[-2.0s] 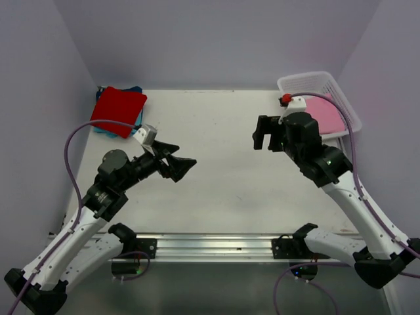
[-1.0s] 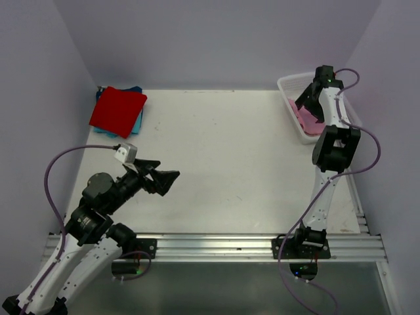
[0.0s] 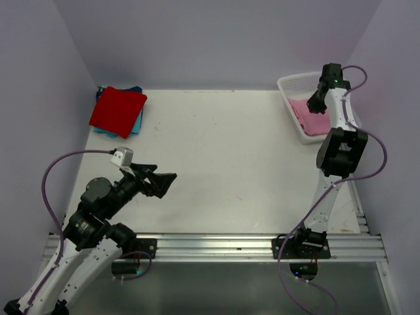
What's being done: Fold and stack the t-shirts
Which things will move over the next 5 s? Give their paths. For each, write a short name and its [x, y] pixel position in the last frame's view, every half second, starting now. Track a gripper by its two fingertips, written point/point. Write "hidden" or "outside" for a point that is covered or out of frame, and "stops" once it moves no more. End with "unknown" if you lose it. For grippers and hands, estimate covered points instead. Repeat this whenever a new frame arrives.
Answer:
pink t-shirt: [318, 116] [318, 116] [315, 116] [304, 110] [285, 111] [287, 92] [299, 89] [304, 116] [301, 120] stops
dusty brown t-shirt: hidden hidden hidden [276, 114] [264, 124] [264, 108] [277, 100] [287, 122] [290, 126] stops
white plastic basket: [319, 107] [319, 107] [317, 107] [304, 114] [296, 118] stops
robot's left gripper: [157, 165]/[176, 173] [158, 166]/[176, 173] [160, 167]/[178, 175] [160, 167]/[178, 174] [162, 172]/[180, 178] [162, 172]/[180, 178] [165, 172]/[182, 177] [172, 172]/[188, 177] [171, 175]/[187, 179] [170, 175]/[185, 180] [168, 176]/[183, 181]
robot's right gripper: [312, 112]/[312, 112] [298, 115]/[307, 123] [299, 123]/[299, 123] [304, 102]/[304, 102] [271, 104]/[271, 104] [289, 77]/[290, 77] [323, 46]/[323, 46] [291, 98]/[292, 98] [272, 119]/[284, 122] [288, 114]/[301, 119] [294, 126]/[294, 126]

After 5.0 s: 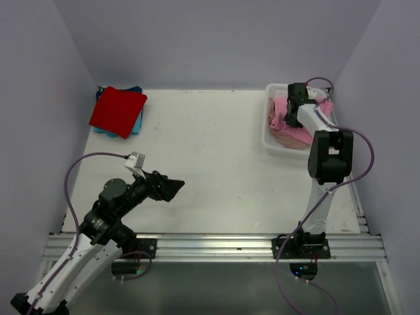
pink t-shirt: [299, 119] [293, 110] [264, 128] [231, 168] [230, 186] stops
dusty brown t-shirt: [290, 126] [290, 126] [296, 125] [298, 122] [299, 121] [303, 120] [329, 114] [325, 115] stops
white plastic basket: [297, 119] [297, 119] [297, 119] [297, 119] [297, 119] [302, 119] [330, 114] stops
robot's left gripper: [168, 176]/[183, 181] [168, 177]/[184, 181] [168, 176]/[183, 181] [166, 175]/[181, 179] [164, 176]/[180, 180] [162, 178]/[178, 181] [161, 178]/[177, 181] [163, 178]/[179, 181] [195, 198]/[210, 207] [231, 204]/[245, 223] [244, 202]/[260, 222]
robot's right gripper: [294, 126]/[294, 126] [304, 107]/[304, 107] [266, 101]/[266, 101] [236, 123]/[239, 122] [251, 141]/[251, 141] [264, 133]/[264, 133] [296, 133]/[296, 133] [290, 140]/[290, 140] [284, 159]/[284, 159] [299, 165]/[302, 166] [305, 167]/[318, 171]

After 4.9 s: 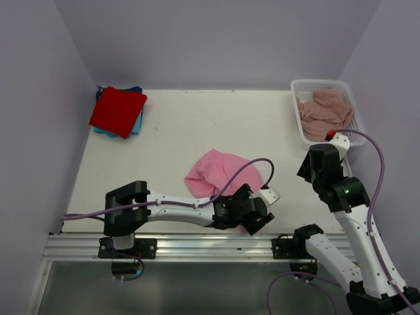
pink t-shirt: [230, 186] [230, 186] [230, 186] [223, 193] [220, 196] [215, 190] [207, 180] [201, 173] [200, 174] [200, 176] [202, 179]
robot's left gripper: [242, 202]/[257, 222] [248, 210]/[264, 229] [244, 208]/[246, 210] [234, 182]/[235, 182] [207, 175]/[209, 176] [198, 149]/[201, 150] [191, 129]/[194, 129] [191, 122]/[194, 122] [186, 123]/[189, 123] [169, 135]/[172, 135] [149, 170]/[176, 168]
robot's right gripper: [305, 167]/[318, 171] [306, 167]/[317, 171] [311, 171]/[311, 171] [304, 172]/[304, 172] [266, 189]/[266, 189] [242, 192]/[249, 193] [222, 210]/[229, 208] [209, 208]/[218, 206] [204, 188]/[210, 186] [219, 178]/[219, 178] [229, 142]/[229, 142]

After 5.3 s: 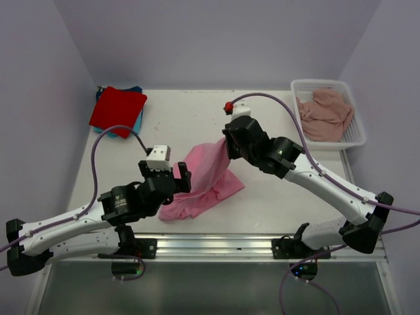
robot's left gripper: [165, 171]/[190, 172] [202, 178]/[226, 187] [194, 180]/[219, 177] [177, 168]/[201, 162] [185, 176]/[213, 176] [169, 183]/[198, 196] [173, 186]/[194, 210] [191, 159]/[212, 179] [192, 133]/[214, 147] [189, 131]/[212, 145] [219, 137]/[241, 156]
robot's right gripper: [228, 143]/[228, 143] [216, 140]/[216, 140] [214, 142]/[214, 142] [216, 147]/[216, 147] [212, 150]/[212, 150] [210, 149]/[210, 149] [209, 147]/[209, 147] [208, 144]/[208, 144] [210, 143]/[210, 143] [207, 137]/[207, 137] [203, 139]/[203, 139]

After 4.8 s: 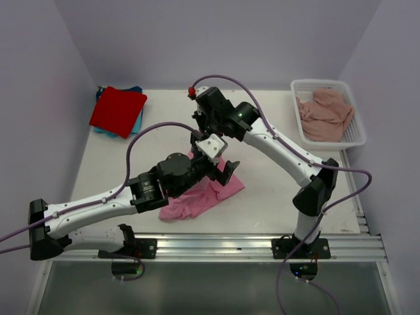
pink t-shirt: [200, 180] [200, 180] [205, 175] [206, 175] [206, 173] [205, 172] [203, 171] [201, 169] [200, 167] [197, 166] [200, 163]
robot's left gripper: [218, 141]/[239, 161] [216, 134]/[238, 153] [207, 129]/[229, 144] [218, 126]/[236, 139] [219, 125]/[219, 125] [209, 118]/[209, 118] [207, 114]/[207, 114] [202, 111]/[202, 111] [200, 110]/[200, 110] [198, 110]/[198, 110] [183, 113]/[183, 113]
robot's right gripper: [204, 136]/[204, 136] [208, 131]/[208, 131] [229, 115]/[229, 115] [229, 117]/[229, 117] [236, 118]/[259, 113] [249, 154]/[271, 155] [222, 194]/[237, 192] [219, 196]/[228, 193] [219, 200]/[225, 198] [221, 202]/[221, 202] [243, 164]/[243, 164]

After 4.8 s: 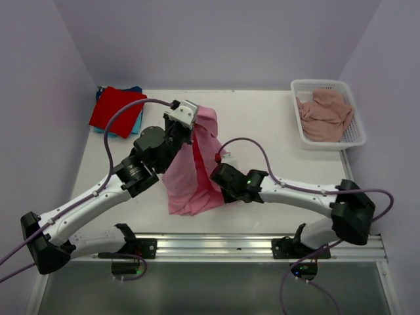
pink t-shirt: [196, 167] [207, 157] [189, 120] [217, 150] [259, 168] [276, 180] [274, 179] [261, 187] [259, 192] [258, 205] [257, 208]
robot's left gripper: [194, 111]/[194, 111] [156, 106]/[157, 106] [112, 73]/[113, 74] [144, 107]/[159, 115] [139, 150]/[149, 147] [176, 168]/[190, 168] [206, 150]/[220, 156] [200, 146]/[214, 152] [188, 144]/[203, 148] [201, 150]/[215, 155] [237, 159]/[244, 169]
robot's right gripper: [227, 194]/[227, 194] [280, 125]/[280, 125] [315, 87]/[315, 87] [326, 93]/[326, 93] [333, 91]/[333, 91] [325, 90]/[325, 90] [301, 89]/[301, 89] [237, 135]/[237, 135] [275, 157]/[275, 157] [269, 185]/[269, 185] [262, 177]/[262, 177]

